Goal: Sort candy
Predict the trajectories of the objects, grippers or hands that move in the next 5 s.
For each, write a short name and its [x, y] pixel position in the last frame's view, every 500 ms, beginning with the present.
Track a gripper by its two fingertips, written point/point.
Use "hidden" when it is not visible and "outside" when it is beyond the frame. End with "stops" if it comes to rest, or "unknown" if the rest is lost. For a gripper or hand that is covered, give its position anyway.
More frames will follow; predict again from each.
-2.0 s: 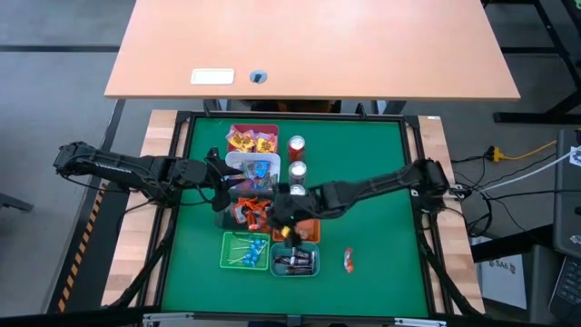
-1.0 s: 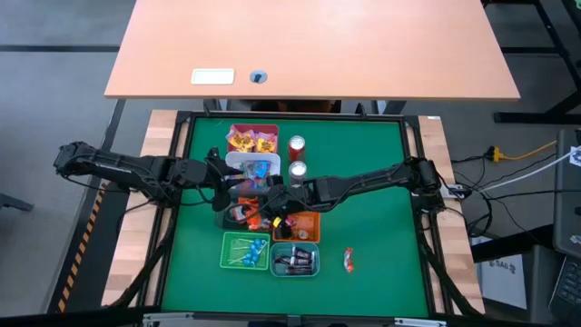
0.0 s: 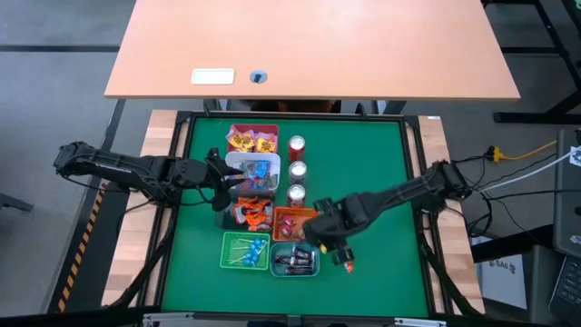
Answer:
robot's right gripper: [325, 241]/[322, 231] [348, 251]/[345, 241] [349, 258]/[346, 248] [351, 259]/[348, 249] [346, 259]/[345, 258] [345, 260]/[345, 259] [355, 268]/[354, 259] [354, 282]/[356, 272] [351, 279]/[354, 269] [342, 273]/[345, 263] [342, 272]/[346, 264]

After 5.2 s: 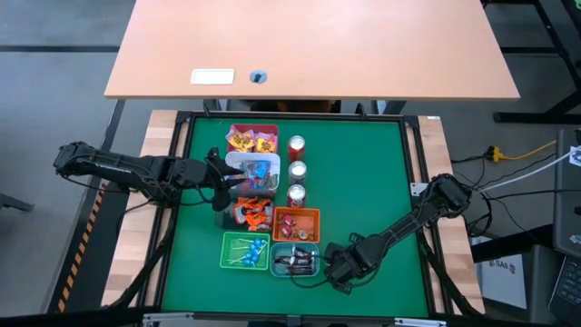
robot's left gripper: [244, 174]/[245, 180] [250, 186]/[249, 193] [256, 197]/[255, 204] [249, 187]/[248, 194] [214, 173]/[213, 180] [217, 172]/[217, 179] [225, 176]/[226, 182] stops
robot's right gripper: [344, 269]/[346, 265] [332, 258]/[333, 254] [289, 222]/[289, 220] [259, 209]/[259, 207] [255, 207]/[255, 203] [260, 204]/[260, 196] [283, 189]/[283, 187] [323, 175]/[323, 174] [355, 164]/[355, 164] [370, 174]/[370, 173] [381, 168]/[381, 168]

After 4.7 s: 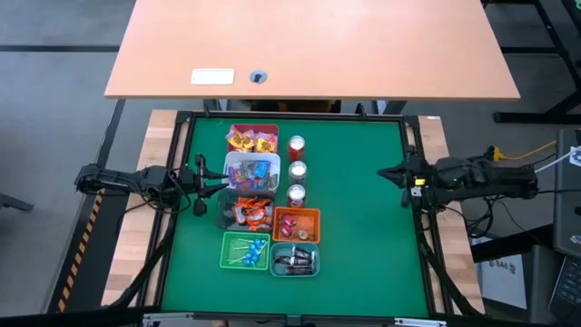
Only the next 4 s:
robot's right gripper: [376, 174]/[376, 173] [380, 169]/[380, 168] [367, 182]/[367, 181] [365, 188]/[365, 188] stops

